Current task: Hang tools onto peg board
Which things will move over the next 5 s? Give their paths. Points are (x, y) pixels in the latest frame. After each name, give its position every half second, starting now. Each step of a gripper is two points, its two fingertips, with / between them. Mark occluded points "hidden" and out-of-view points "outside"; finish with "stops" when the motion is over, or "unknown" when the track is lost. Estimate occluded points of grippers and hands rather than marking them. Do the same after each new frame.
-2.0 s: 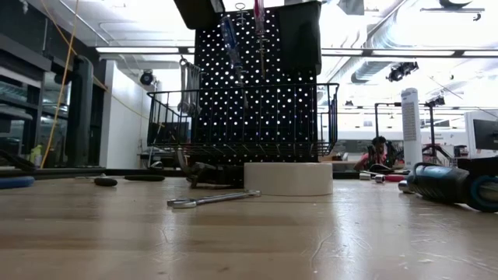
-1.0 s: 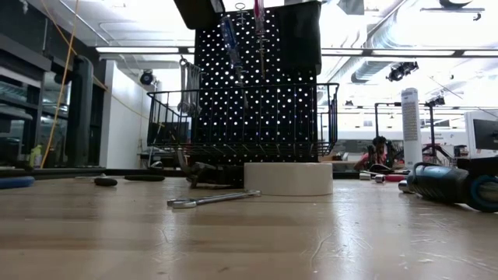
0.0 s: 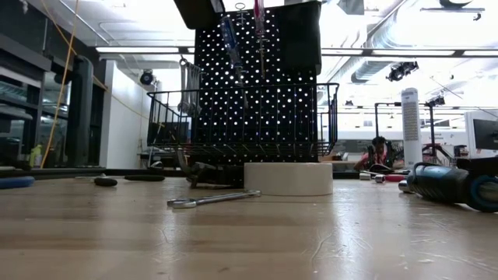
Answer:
silver wrench: hidden hidden hidden hidden hidden hidden (196, 38) (204, 49) (206, 53) (203, 67) (194, 82)
robot's right gripper: outside outside outside outside outside outside (195, 50)/(195, 50) (215, 67)/(215, 67) (213, 67)/(213, 67) (220, 73)/(220, 73) (218, 68)/(229, 71)

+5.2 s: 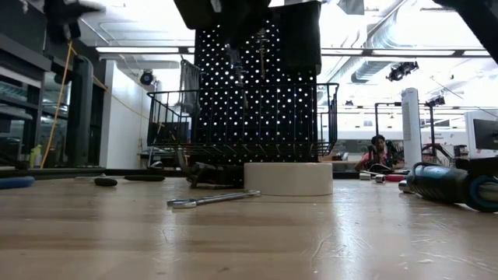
silver combination wrench: (214, 199) (214, 199) (214, 199) (209, 199) (182, 200) (171, 200) stops
robot's left gripper: (106, 14)/outside (31, 42)/outside (38, 114)/(37, 113) (21, 128)/(21, 128) (24, 134)/(24, 134) (32, 184)/(32, 184) (124, 174)/(124, 174) (139, 202)/(139, 202) (133, 206)/(133, 206) (132, 207)/(132, 207) (134, 203)/(134, 203)
robot's right gripper: (223, 51)/(234, 56) (267, 14)/(274, 30) (231, 162)/(231, 162) (242, 182)/(242, 182) (228, 211)/(228, 211) (179, 166)/(179, 166) (217, 195)/(217, 195) (227, 183)/(227, 183) (224, 200)/(224, 200) (212, 182)/(212, 182) (223, 197)/(223, 197)

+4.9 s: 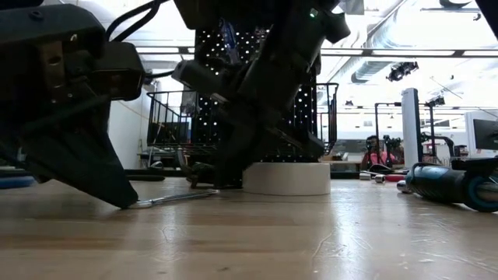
silver combination wrench: (170, 199) (170, 199) (170, 199) (174, 200) (185, 210) (183, 210) (165, 211) (146, 211) (133, 212) (126, 212) (120, 212)
white tape roll: (286, 179) (286, 179) (286, 179) (286, 179) (286, 179) (289, 179) (271, 179) (253, 178) (242, 178) stops
black hand tool: (214, 173) (214, 173) (214, 173) (214, 173) (214, 173) (214, 173) (206, 173) (197, 173) (192, 173) stops
robot's left gripper: (134, 206)/(134, 206) (140, 109)/(140, 104) (141, 114)/(141, 111) (133, 121)/(133, 118) (106, 157)/(106, 154) (153, 196)/(160, 182) (151, 241)/(166, 219) (87, 269)/(80, 265) (89, 236)/(90, 229) (139, 109)/(139, 108) (167, 220)/(167, 220)
robot's right gripper: (222, 195)/(222, 195) (222, 194)/(222, 194) (223, 211)/(223, 211) (244, 234)/(244, 234) (263, 257)/(263, 257) (258, 254)/(258, 254) (241, 250)/(241, 250) (185, 225)/(185, 225) (185, 191)/(185, 191) (250, 156)/(250, 156) (296, 106)/(296, 106)

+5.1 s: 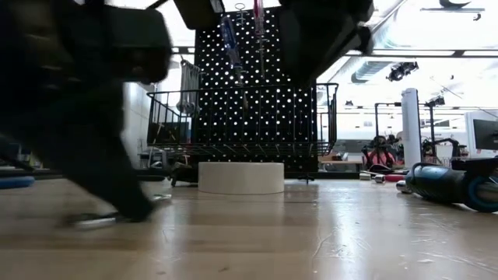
silver combination wrench: (118, 212) hidden hidden hidden (111, 215) (325, 226) (444, 253) (444, 277) hidden hidden (479, 275)
robot's left gripper: (127, 230)/(127, 230) outside outside outside (12, 238)/(12, 238) (233, 274)/(233, 274) (383, 275)/(383, 275) outside outside outside outside
robot's right gripper: (302, 100)/(302, 100) (309, 83)/(309, 83) (296, 86)/(296, 86) (297, 87)/(297, 87) (353, 53)/(353, 53) outside outside outside outside stops

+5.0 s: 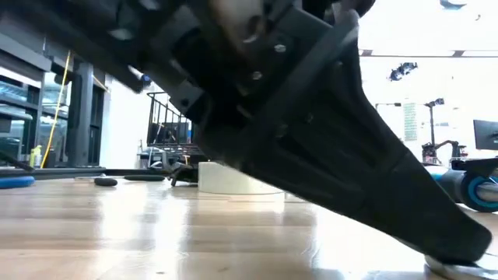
silver combination wrench: (479, 275) hidden hidden hidden (486, 278) (485, 277) (482, 276) (484, 214) (482, 267) hidden hidden
robot's left gripper: outside outside outside outside (484, 260)/(484, 260) (347, 178)/(347, 178) (266, 123)/(266, 123) (317, 122)/(317, 122) (352, 161)/(352, 161) (321, 231)/(321, 231) (204, 188)/(204, 188)

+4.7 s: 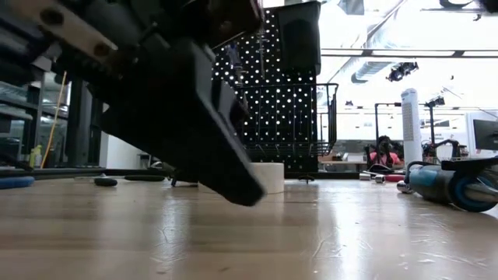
silver combination wrench: hidden hidden hidden (331, 202) (331, 202) (331, 202) (321, 197) (321, 196) (323, 196) (319, 196) (309, 194)
robot's left gripper: (270, 199)/(270, 199) (159, 156)/(159, 156) (147, 73)/(147, 73) (234, 87)/(234, 87) (280, 131)/(280, 131) (276, 123)/(276, 123) (274, 120)/(274, 120) (233, 139)/(233, 138) (286, 140)/(282, 139) (294, 200)/(287, 214) (266, 239)/(265, 240)
robot's right gripper: outside (375, 215)/(375, 215) (361, 152)/(361, 152) (374, 72)/(374, 72) (389, 154)/(389, 154) (389, 207)/(389, 207) (388, 225)/(388, 225) (391, 244)/(391, 244) (386, 243)/(386, 243) (382, 242)/(382, 242) (381, 240)/(381, 240)

